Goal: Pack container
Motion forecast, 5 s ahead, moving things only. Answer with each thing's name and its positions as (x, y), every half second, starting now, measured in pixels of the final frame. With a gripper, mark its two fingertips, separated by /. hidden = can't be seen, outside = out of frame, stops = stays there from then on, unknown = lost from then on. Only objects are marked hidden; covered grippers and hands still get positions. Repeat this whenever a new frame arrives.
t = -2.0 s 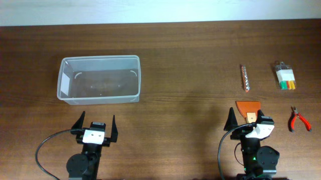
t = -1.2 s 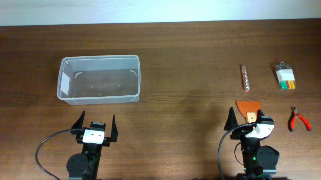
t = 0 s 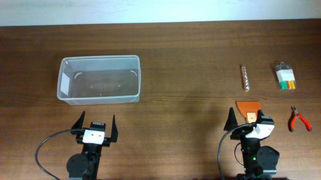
robot's right gripper: (232, 109)/(257, 111) (232, 109)/(257, 111) (232, 109)/(257, 111) (232, 109)/(257, 111) (232, 109)/(257, 111) (222, 111)/(247, 108) (212, 119)/(233, 111) (221, 106)/(248, 94) (205, 91)/(228, 72) (165, 95)/(185, 76) (167, 97)/(188, 78)

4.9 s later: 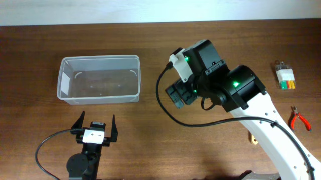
robot's left gripper: (85, 112)/(113, 116) (85, 112)/(113, 116) (87, 111)/(114, 115) (67, 107)/(97, 106) (60, 56)/(91, 60) (58, 66)/(87, 65) (36, 69)/(65, 66) (38, 73)/(64, 69) (49, 76)/(72, 74) (58, 81)/(80, 79) (63, 81)/(77, 80)
robot's right gripper: (169, 95)/(190, 76) (163, 95)/(184, 76) (162, 94)/(183, 75) (162, 93)/(182, 74) (162, 93)/(183, 75) (162, 94)/(182, 75) (159, 95)/(180, 79) (157, 93)/(178, 77) (155, 92)/(174, 75) (153, 92)/(171, 77) (148, 86)/(168, 73)

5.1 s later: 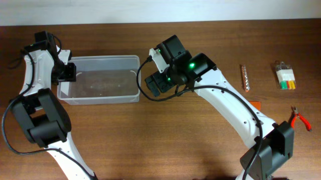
clear plastic container: (99, 80) (103, 80) (108, 77) (129, 82) (149, 87) (162, 87) (165, 85) (160, 85) (161, 88) (163, 89) (163, 90)
robot's left gripper: (64, 81)/(76, 80) (68, 81)/(71, 81) (73, 80)/(74, 80) (90, 82)/(90, 82) (116, 83)/(117, 83) (126, 88)/(127, 88) (126, 87)/(126, 87) (121, 88)/(122, 88) (126, 89)/(126, 89) stops
robot's right gripper: (148, 86)/(168, 73) (145, 83)/(165, 70) (145, 83)/(165, 70) (153, 76)/(175, 64) (198, 55)/(223, 50) (219, 54)/(245, 54) stops

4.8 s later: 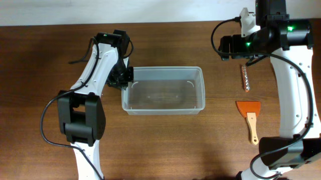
robot's left gripper: (123, 89)/(125, 89) (123, 92)/(124, 91) (123, 92)/(124, 91) (122, 90)/(124, 90) (121, 89)/(124, 89) (121, 86)/(124, 86) (91, 67)/(119, 66) (48, 74)/(79, 67) stops
robot's right gripper: (219, 52)/(245, 51) (219, 54)/(245, 52) (219, 54)/(245, 52) (219, 54)/(245, 52) (219, 54)/(245, 52) (219, 54)/(245, 52) (225, 57)/(253, 55) (277, 65)/(307, 74) (264, 60)/(289, 59) (237, 72)/(258, 69) (237, 72)/(258, 71)

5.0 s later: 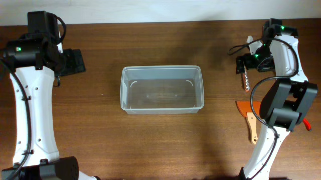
orange rail of metal sockets: (245, 78) (245, 78) (245, 78) (245, 78) (245, 78) (245, 78) (246, 78) (247, 77) (247, 74) (245, 59) (213, 55)
robot's right gripper: (237, 72)/(258, 71) (235, 76)/(256, 76) (235, 74)/(256, 74) (234, 76)/(255, 75) (234, 77)/(255, 76) (236, 77)/(254, 77) (240, 77)/(251, 77) (244, 76)/(247, 75) (246, 75)/(247, 75) (246, 55)/(247, 55) (207, 51)/(208, 50)

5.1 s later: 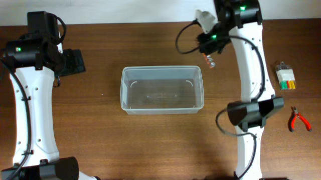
orange rail of metal sockets: (205, 55) (165, 78) (167, 93) (168, 89) (171, 90) (173, 92) (172, 94) stops
robot's right gripper: (200, 50)/(201, 49) (160, 75)/(161, 74) (160, 90)/(161, 89) (163, 86)/(164, 84) (171, 87)/(173, 85) (170, 90)/(172, 88) (169, 91)/(171, 88) (168, 91)/(174, 85) (179, 72)/(198, 59) (241, 72)/(268, 67) (295, 64)/outside

